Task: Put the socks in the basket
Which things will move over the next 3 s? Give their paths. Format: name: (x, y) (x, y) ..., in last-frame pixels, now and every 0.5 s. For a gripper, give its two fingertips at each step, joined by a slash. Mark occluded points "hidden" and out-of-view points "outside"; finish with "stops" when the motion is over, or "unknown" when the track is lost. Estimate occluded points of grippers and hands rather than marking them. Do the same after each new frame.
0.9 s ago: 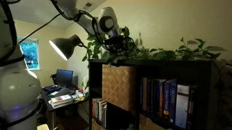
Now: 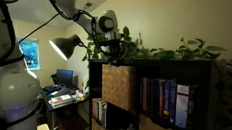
gripper: (118, 63)/(118, 63) (113, 65)/(113, 65) (109, 72)/(109, 72) (113, 72)/(112, 72) (115, 72)/(114, 72) (117, 72)/(116, 72) (117, 72)/(117, 72)

